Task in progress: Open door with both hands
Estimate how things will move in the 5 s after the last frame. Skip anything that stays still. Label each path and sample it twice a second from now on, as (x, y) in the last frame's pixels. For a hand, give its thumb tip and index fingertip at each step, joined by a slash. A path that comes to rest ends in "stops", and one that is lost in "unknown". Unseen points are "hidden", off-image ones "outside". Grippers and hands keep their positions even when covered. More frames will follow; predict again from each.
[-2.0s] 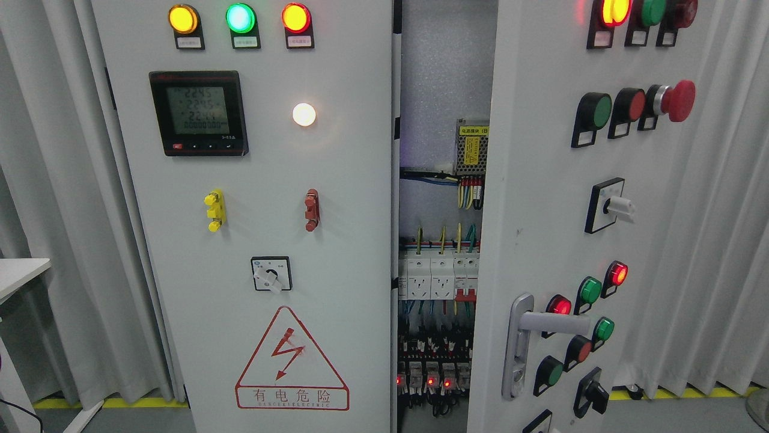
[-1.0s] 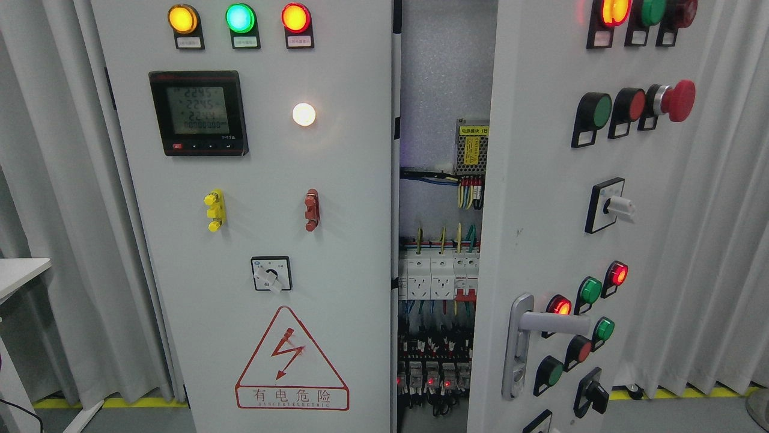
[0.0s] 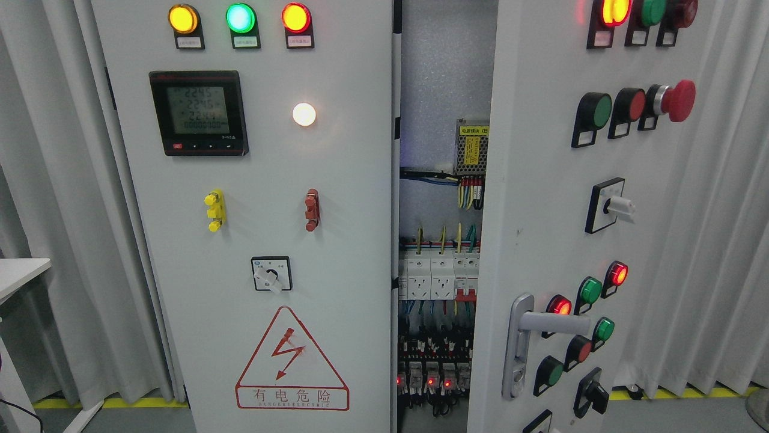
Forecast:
grey cabinet door with handle and buttons: (574, 204) (574, 204) (574, 204) (574, 204) (574, 204) (574, 204) (574, 204) (574, 204) (574, 204) (579, 204) (641, 212)
left robot hand: outside outside outside (252, 321)/(331, 333) (262, 210)/(348, 229) (291, 149)/(384, 173) (343, 131)/(433, 160) (387, 128)/(473, 163) (417, 118)/(504, 160) (468, 117)/(557, 162) (539, 50)/(642, 108)

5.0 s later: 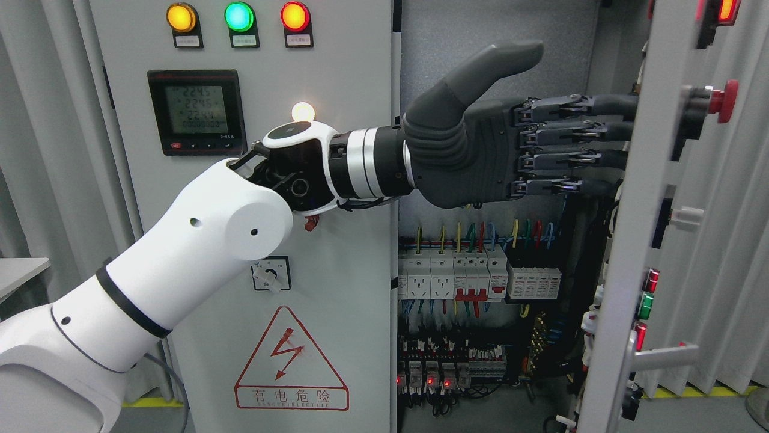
grey cabinet door with handle and buttons: (642, 212) (683, 220) (697, 231) (701, 236) stops
left robot hand: (540, 49)/(643, 107) (611, 96)/(711, 160) (681, 133)/(768, 206) (711, 138)/(768, 206) (735, 130)/(768, 198) (761, 131)/(768, 199) (768, 126)/(768, 197) (768, 127)/(768, 198) (768, 125)/(768, 196) (768, 122)/(768, 190) (599, 153)/(698, 206)

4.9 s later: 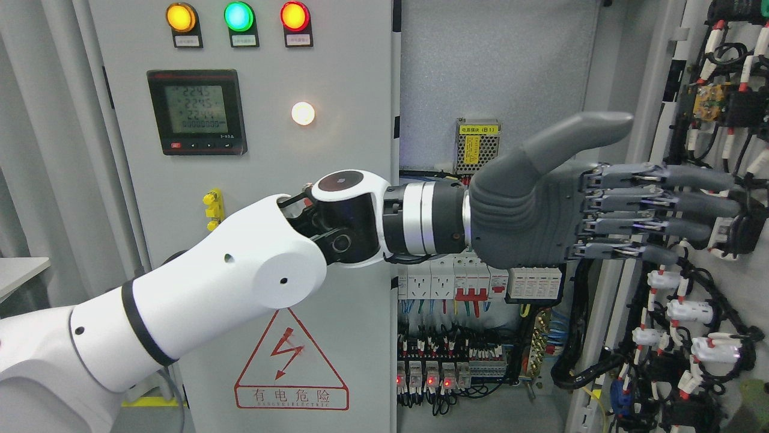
left robot hand: (631, 123)/(734, 183) (461, 281)/(540, 308) outside outside outside outside outside outside outside outside outside
right robot hand: outside outside outside outside outside outside (497, 432)/(465, 375) (486, 342)/(454, 294) (477, 283)/(440, 245) (471, 224)/(434, 195) (466, 198)/(429, 177)

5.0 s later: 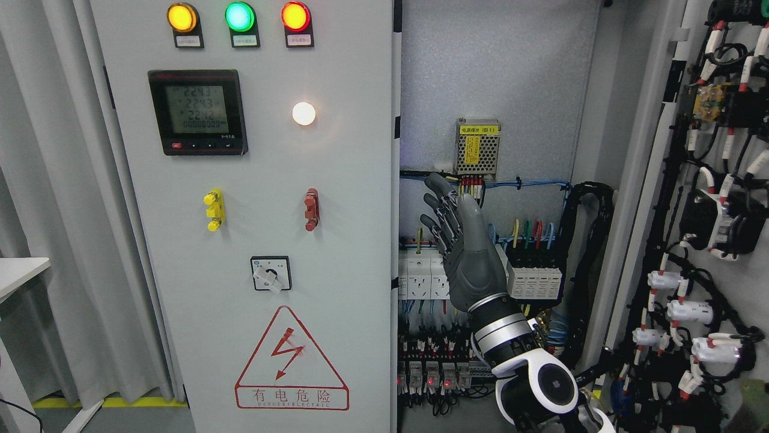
right robot hand: (466, 197)/(429, 177) (448, 195)/(411, 183) (439, 185)/(400, 174) (431, 178)/(392, 170) (425, 176)/(386, 170) (423, 175)/(383, 169) stops

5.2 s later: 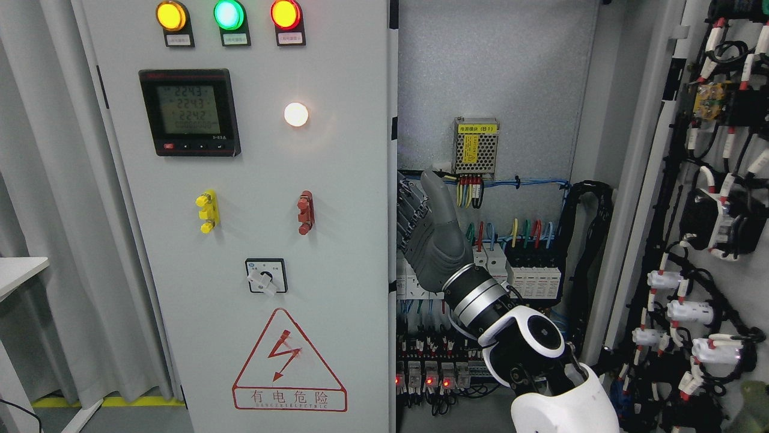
grey cabinet door with meter and warning sign: (262, 202) (237, 201) (167, 202) (105, 204) (88, 202) (87, 202) (87, 202) (87, 203) (87, 203) (85, 205) (82, 210)
right robot hand: (428, 173)/(379, 168) (427, 177)/(376, 170) (431, 182)/(376, 172) (424, 196)/(365, 180) (402, 223)/(336, 202) (365, 263)/(287, 244) (329, 298)/(244, 276) (291, 330)/(201, 312) (252, 361)/(157, 348) (217, 387)/(122, 377) (190, 403)/(99, 395)

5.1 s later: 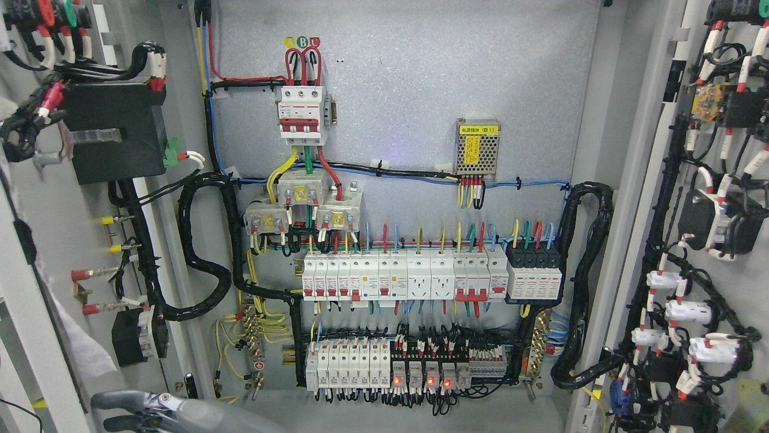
grey cabinet door with meter and warning sign: (82, 210) (79, 216) (77, 221) (75, 226) (72, 230) stops
right robot hand: (184, 407)/(94, 399) (172, 398)/(81, 399) (159, 386)/(70, 392) (144, 396)/(60, 404) (127, 409)/(49, 414) (115, 407)/(39, 416) (105, 409)/(32, 420) (99, 412)/(27, 424) (96, 418)/(26, 430) (94, 422)/(25, 432) (93, 423)/(24, 432)

